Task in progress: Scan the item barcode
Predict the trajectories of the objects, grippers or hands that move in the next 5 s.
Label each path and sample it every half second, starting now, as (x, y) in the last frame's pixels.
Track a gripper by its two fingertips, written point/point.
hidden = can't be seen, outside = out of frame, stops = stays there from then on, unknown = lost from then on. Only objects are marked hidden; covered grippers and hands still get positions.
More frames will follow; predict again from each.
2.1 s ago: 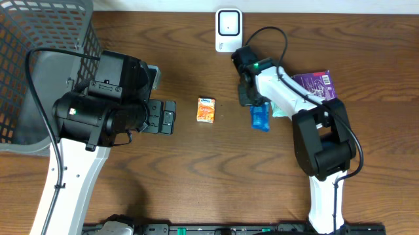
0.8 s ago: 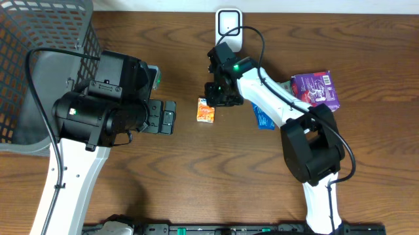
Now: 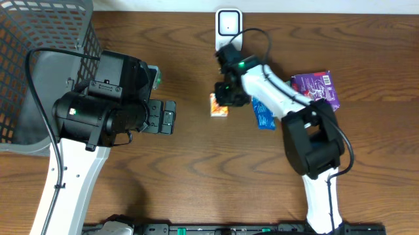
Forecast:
small orange packet: (219, 105) (238, 101) (242, 100) stops
purple and pink pack: (315, 93) (315, 93) (315, 93) (315, 93) (315, 93) (313, 92) (315, 93) (321, 91) (327, 87) (333, 84) (321, 93)
right gripper: (217, 97)/(220, 102) (235, 93)/(239, 98) (275, 74)/(278, 80) (319, 73)/(323, 77) (330, 88)/(336, 92) (321, 100)/(326, 103) (322, 104)/(326, 107) (318, 103)/(322, 106) (306, 101)/(311, 104) (294, 99)/(300, 102) (296, 77)/(302, 81)

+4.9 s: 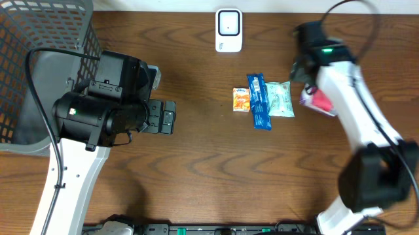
purple and pink pack: (321, 94) (318, 91) (315, 89) (305, 76) (277, 28) (256, 20) (235, 15) (299, 32) (384, 55) hidden hidden
right gripper: (292, 76)/(298, 80) (313, 82)/(319, 86) (322, 88)/(328, 92) (313, 81)/(316, 84) (288, 33)/(291, 37) (265, 25)/(268, 29) (243, 20)/(246, 24) (308, 33)/(311, 38) (395, 52)/(398, 56) outside outside

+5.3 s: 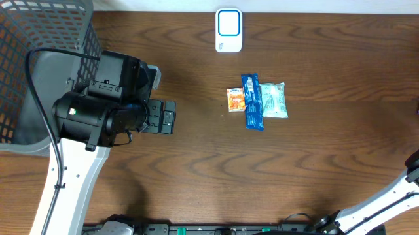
right gripper: outside (394, 63)/(397, 67) (386, 72)/(389, 76) (380, 77)/(384, 81) outside (409, 104)/(413, 109) (407, 107)/(411, 110) (409, 109)/(413, 112) (404, 106)/(409, 108) (385, 93)/(391, 94) (378, 89)/(384, 90)

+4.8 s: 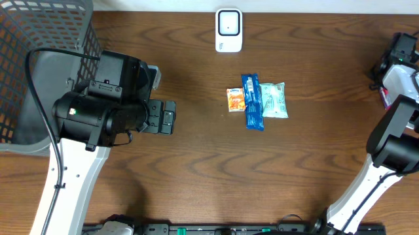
mint green packet: (273, 100) (273, 100) (273, 100) (273, 100) (274, 101) (276, 103) (278, 104) (284, 102) (291, 99) (288, 103) (286, 105)
purple and pink pack: (400, 97) (414, 99) (414, 99) hidden (414, 99) stops
right gripper: (371, 86)/(378, 87) (388, 93)/(393, 93) (369, 74)/(374, 77) (309, 71)/(315, 75) (274, 91)/(281, 94) (278, 98)/(283, 100) (281, 104)/(285, 106) (276, 106)/(281, 106) (270, 109)/(277, 106) (260, 103)/(266, 103) (258, 103)/(264, 104)

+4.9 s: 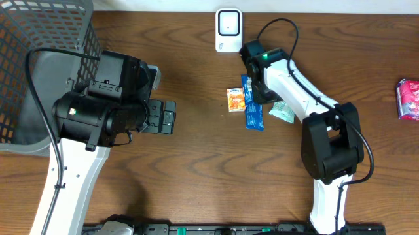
mint green packet: (286, 105) (286, 106) (285, 106) (283, 104) (283, 104) (280, 102) (274, 98) (271, 96) stops
right gripper: (257, 101)/(263, 102) (262, 109)/(268, 108) (263, 106)/(270, 105) (263, 93)/(270, 96) (269, 90)/(275, 93) (267, 91)/(273, 94) (271, 84)/(276, 88) (270, 84)/(277, 89) (262, 95)/(272, 100) (256, 103)/(269, 110) (259, 99)/(271, 103)

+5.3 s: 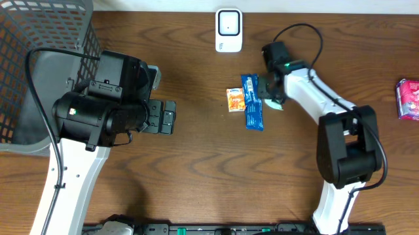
mint green packet: (272, 92) (274, 87) (285, 93) (290, 98) (286, 98) (283, 97) (281, 97) (278, 97) stops
right gripper: (261, 96)/(272, 99) (270, 86)/(274, 89) (283, 91)/(287, 94) (304, 97)/(308, 100) (302, 95)/(306, 98) (289, 90)/(292, 94) (287, 83)/(291, 86) (284, 90)/(289, 94) (281, 93)/(286, 97) (277, 89)/(282, 93) (273, 99)/(278, 102)

